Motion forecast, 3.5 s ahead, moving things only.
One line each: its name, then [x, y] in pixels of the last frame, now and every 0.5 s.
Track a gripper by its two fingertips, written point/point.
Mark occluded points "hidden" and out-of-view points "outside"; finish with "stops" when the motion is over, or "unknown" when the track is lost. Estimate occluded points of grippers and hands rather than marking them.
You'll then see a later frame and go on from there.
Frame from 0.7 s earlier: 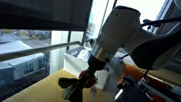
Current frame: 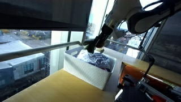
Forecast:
red plush radish with green leaves: [95, 46] [94, 53] [93, 60] [92, 67] [92, 67] [93, 66] [93, 68] [93, 68]
blue and white patterned cloth: [93, 60] [93, 61] [93, 63] stops
gripper: [97, 45]/[97, 45] [99, 67]/[99, 67] [99, 66]/[95, 70] [100, 66]/[96, 70] [100, 65]/[96, 70] [101, 54]/[94, 60] [102, 40]/[95, 43] [102, 39]/[95, 42]

